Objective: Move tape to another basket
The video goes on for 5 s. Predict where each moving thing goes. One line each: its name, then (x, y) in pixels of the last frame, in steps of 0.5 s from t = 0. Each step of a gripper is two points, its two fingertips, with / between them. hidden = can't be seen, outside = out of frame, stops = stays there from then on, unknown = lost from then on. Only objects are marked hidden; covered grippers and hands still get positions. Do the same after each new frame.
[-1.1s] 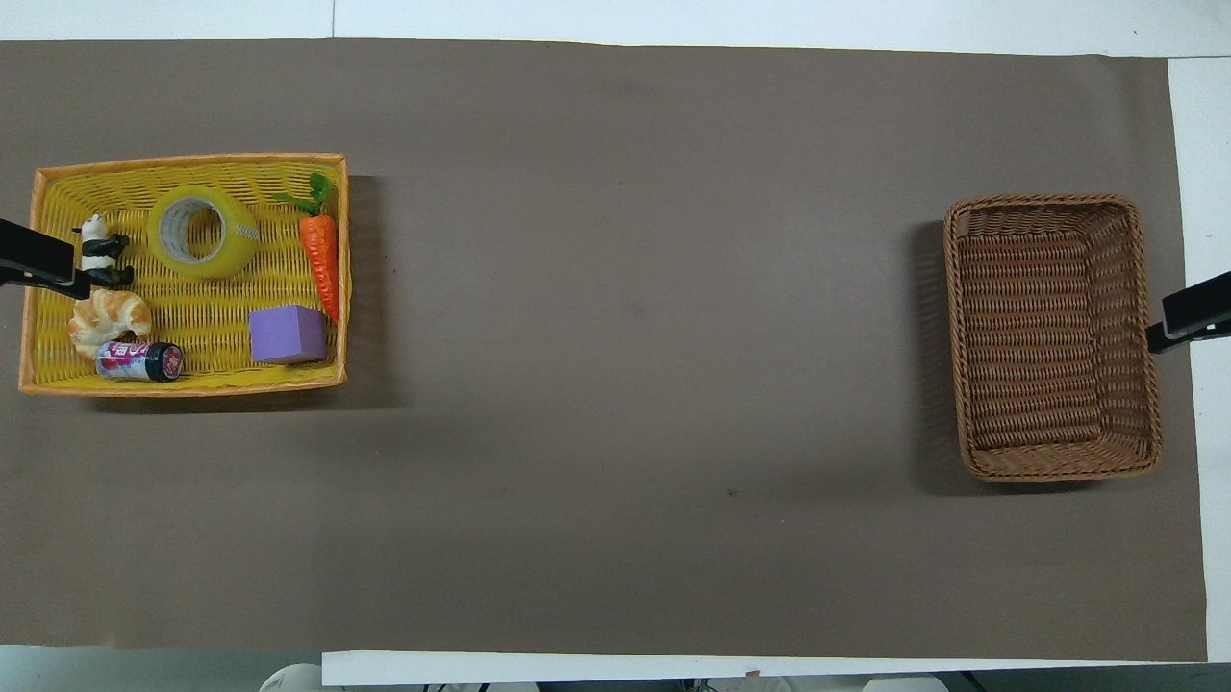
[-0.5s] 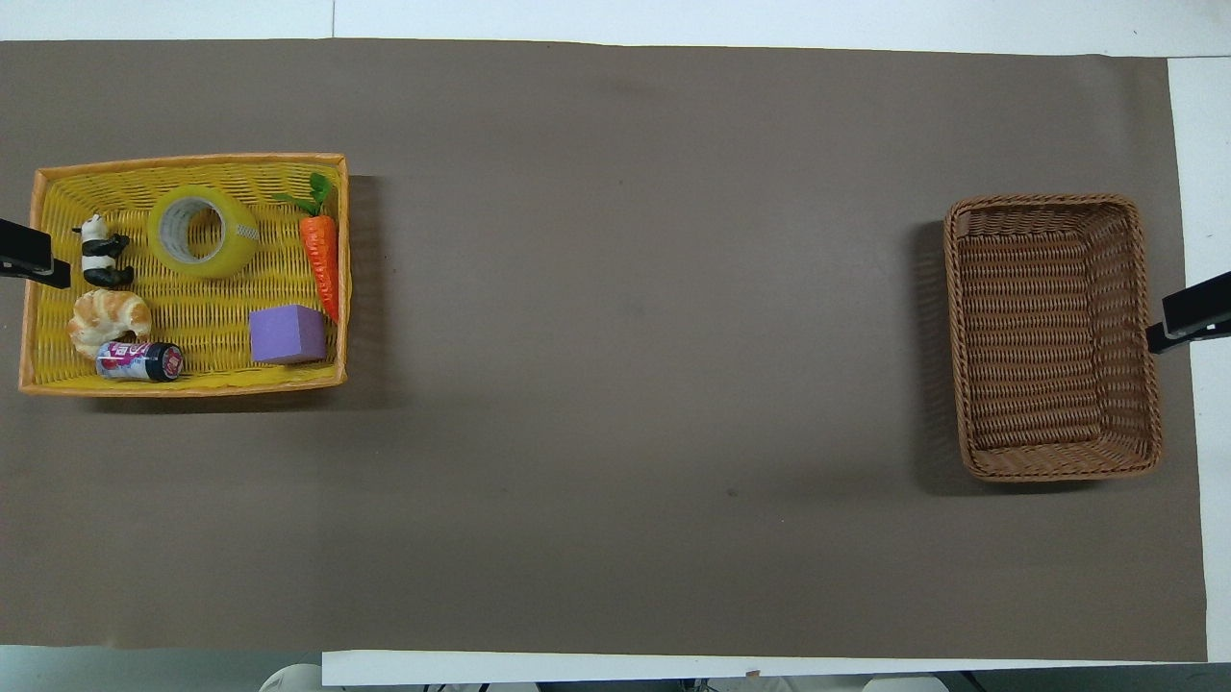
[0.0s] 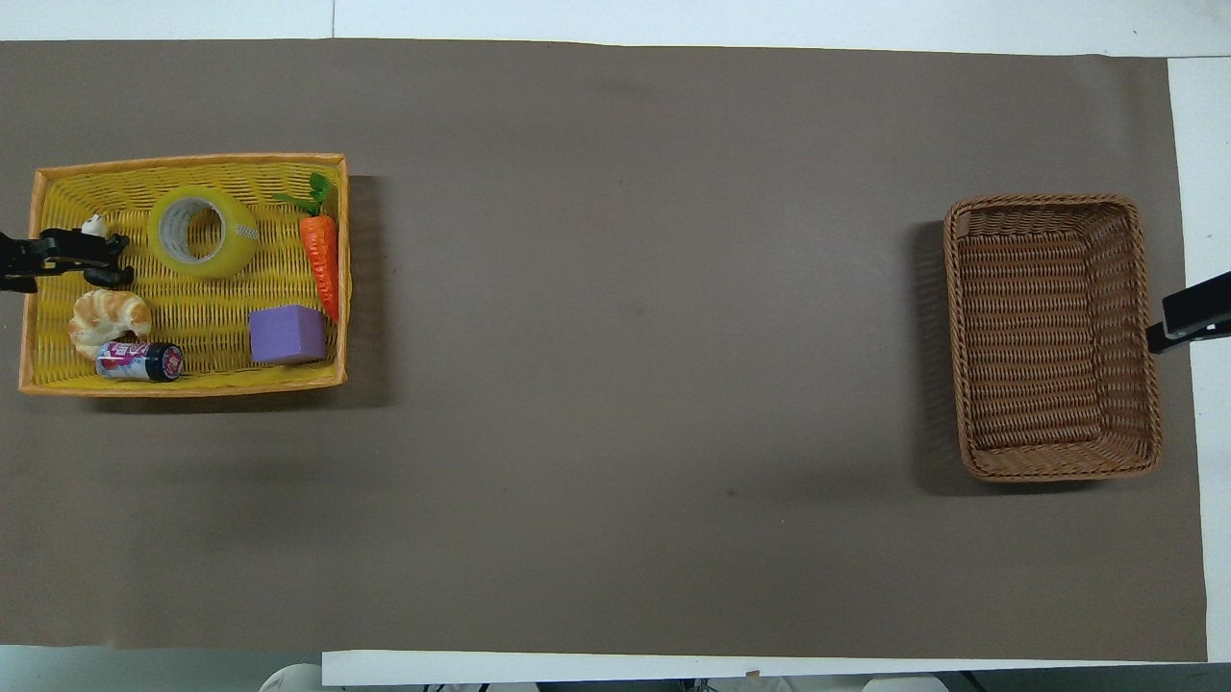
yellow tape roll: (202, 231) (202, 231) (203, 232) (199, 230) (277, 206) (431, 210) (498, 227) (508, 232) (531, 251) (540, 263) (544, 270)
robot's left gripper: (102, 263)/(25, 282) (166, 251)/(110, 263) (194, 241)/(155, 249) (184, 244)/(169, 247) (197, 202)/(180, 207) (457, 238)/(441, 246) (471, 243)/(455, 250) (483, 249)/(467, 256) (509, 270)/(492, 276) (517, 280)/(500, 286) (522, 291)/(505, 297)
robot's right gripper: outside/(1157, 341) outside/(1157, 341) outside/(1157, 341) outside/(1157, 341) outside/(1157, 341) outside/(1157, 341) (1210, 326)/(1120, 329) (851, 259)/(822, 231) (674, 249)/(651, 210) (617, 266)/(590, 227) (601, 275)/(570, 238)

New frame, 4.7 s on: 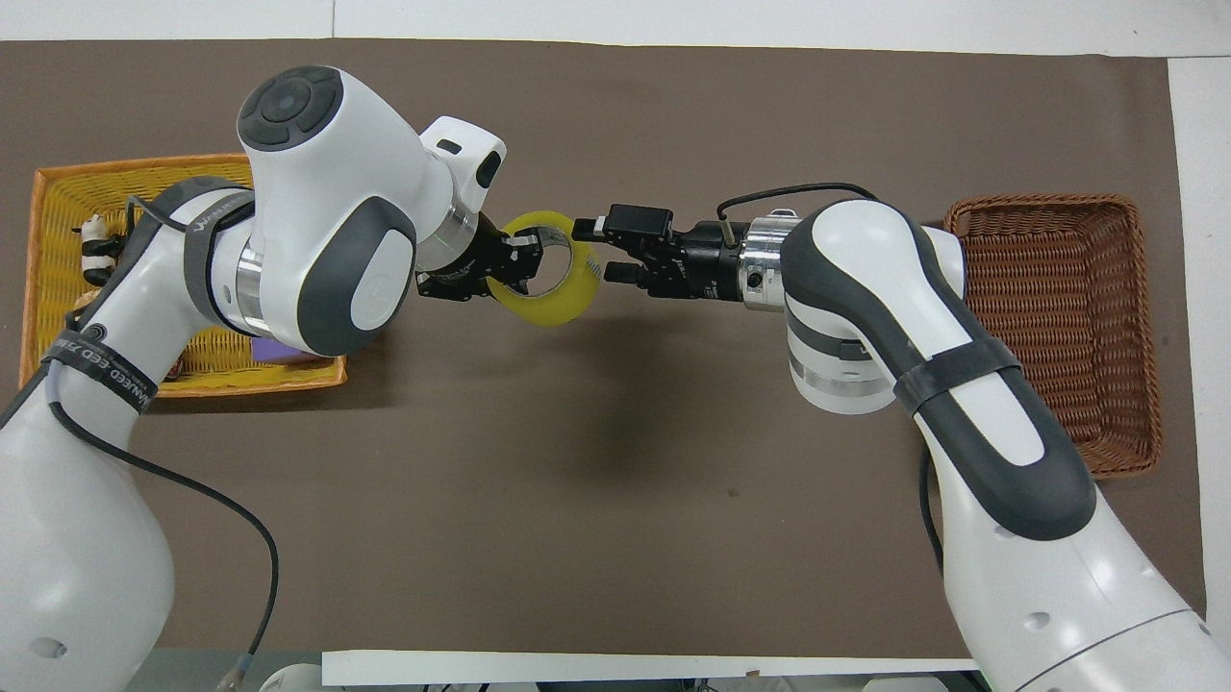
yellow tape roll: (542, 267) (545, 272) (546, 275) (552, 273) (640, 255) (939, 283) (1078, 357) (1043, 353) stops
robot's left gripper: (518, 284)/(502, 290) (524, 294)/(507, 299) (522, 292)/(505, 298) (522, 296)/(495, 305) (304, 248)/(221, 290) (24, 254)/outside outside outside outside outside outside
robot's right gripper: (610, 269)/(580, 232) (596, 278)/(565, 242) (581, 272)/(563, 252) (582, 272)/(564, 251) (662, 251)/(646, 232) (963, 278)/(961, 260) (1113, 352)/(1112, 343) (1060, 339)/(1052, 334) (1052, 333)/(1042, 328) (1088, 322)/(1061, 320) (1198, 271)/(1132, 295)

